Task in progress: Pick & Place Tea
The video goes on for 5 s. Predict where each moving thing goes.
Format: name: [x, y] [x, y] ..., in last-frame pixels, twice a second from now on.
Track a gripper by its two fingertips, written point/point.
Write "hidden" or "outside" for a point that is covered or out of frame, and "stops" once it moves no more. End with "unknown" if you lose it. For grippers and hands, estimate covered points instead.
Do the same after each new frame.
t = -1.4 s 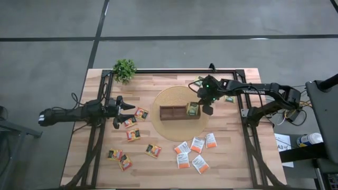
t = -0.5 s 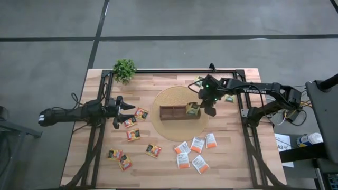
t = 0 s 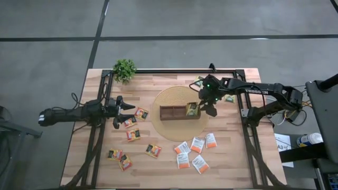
robot's right gripper: [199, 110]/[199, 106] [191, 116]/[189, 111] [189, 117]/[189, 113] [187, 113]/[186, 109] [195, 95]/[196, 92] [204, 76]/[207, 75] [202, 75]/[207, 75] [201, 78]/[206, 78] [199, 81]/[204, 81] [197, 83]/[201, 82] [201, 82]/[201, 82]

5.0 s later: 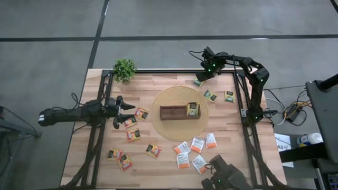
green tea packet: [199, 81] [198, 84] [198, 86] [196, 97] [193, 109] stops
robot's right gripper: [201, 82]/[201, 82] [203, 77]/[203, 77] [203, 80]/[203, 80] [200, 95]/[200, 95] [197, 104]/[197, 104] [198, 111]/[198, 111] [195, 109]/[195, 109] [198, 113]/[198, 113] [197, 115]/[197, 111] [193, 113]/[192, 107] [194, 116]/[192, 111]

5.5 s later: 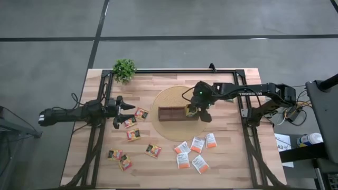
robot's right gripper: [192, 116]/[191, 111] [192, 115]/[190, 109] [192, 116]/[191, 110] [190, 116]/[189, 110] [195, 91]/[197, 88] [214, 91]/[218, 91] [213, 96]/[217, 97] [210, 95]/[214, 95] [212, 95]/[213, 95] [213, 95]/[213, 95] [215, 91]/[215, 91]

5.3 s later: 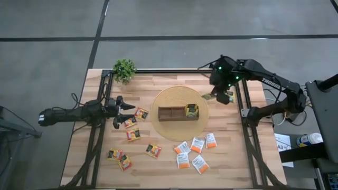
green tea packet: [208, 97] [201, 103] [194, 108] [190, 111] stops
robot's right gripper: [212, 93]/[212, 93] [200, 105]/[200, 105] [195, 107]/[195, 107] [191, 105]/[191, 105] [192, 107]/[192, 107] [192, 106]/[192, 106] [193, 111]/[193, 111] [193, 109]/[193, 108] [195, 108]/[194, 105] [192, 110]/[190, 104] [192, 113]/[190, 106]

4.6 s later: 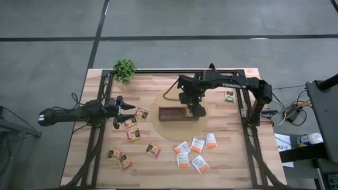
robot's right gripper: [190, 112]/[188, 106] [191, 112]/[189, 106] [192, 113]/[192, 110] [194, 109]/[194, 109] [195, 108]/[195, 108] [194, 107]/[194, 107] [193, 106]/[193, 106] [196, 107]/[196, 107] [197, 107]/[197, 107] [196, 110]/[195, 106] [190, 109]/[189, 102]

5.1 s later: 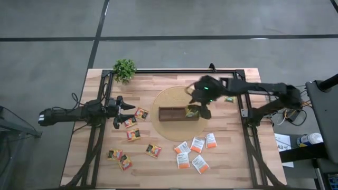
robot's right gripper: [191, 110]/[189, 104] [197, 114]/[197, 110] [197, 113]/[197, 110] [199, 114]/[199, 114] [200, 109]/[200, 109] [198, 109]/[198, 109] [198, 112]/[198, 108] [204, 98]/[206, 92] [222, 97]/[224, 92] [229, 102]/[230, 96] [227, 103]/[228, 97]

